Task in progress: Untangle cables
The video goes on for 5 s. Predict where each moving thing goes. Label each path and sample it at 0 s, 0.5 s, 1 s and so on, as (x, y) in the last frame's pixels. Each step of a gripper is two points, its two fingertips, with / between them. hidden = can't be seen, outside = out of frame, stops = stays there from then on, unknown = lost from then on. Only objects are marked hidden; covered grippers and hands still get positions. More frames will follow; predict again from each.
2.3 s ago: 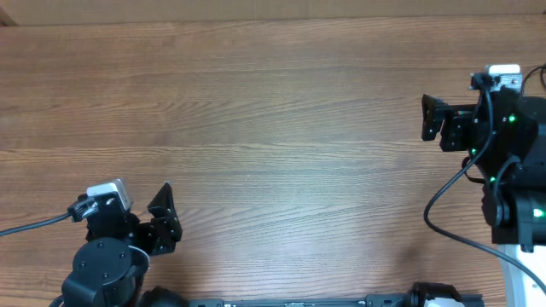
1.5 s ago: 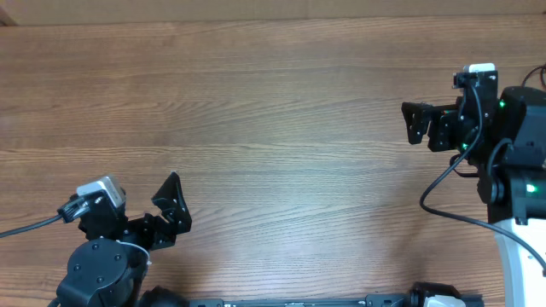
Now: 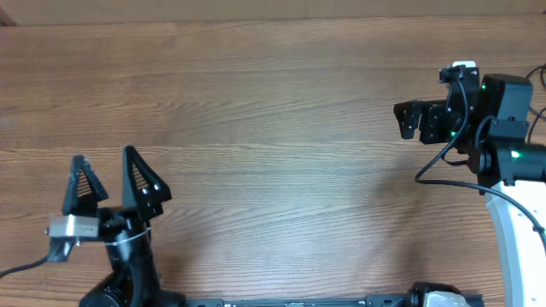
robot's left gripper: (81, 155)/(129, 145) (83, 175)/(128, 162) (95, 180)/(136, 166) (87, 188)/(126, 166) (111, 191)/(150, 172) (126, 189)/(165, 174) (123, 185)/(171, 178) stops

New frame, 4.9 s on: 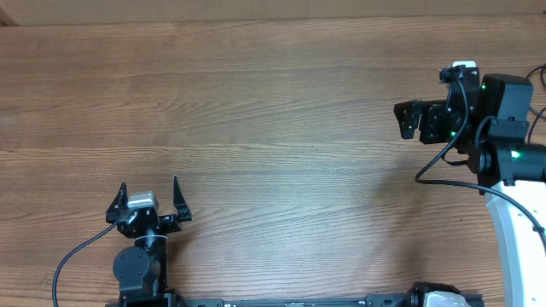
robot's right gripper: (397, 108)/(441, 104) (415, 94)/(467, 90) (403, 125)/(456, 113) (409, 150)/(459, 146) (413, 160)/(465, 157) (414, 163)/(463, 165) (400, 169)/(447, 165) (394, 172)/(441, 167) (403, 170)/(450, 169) stops

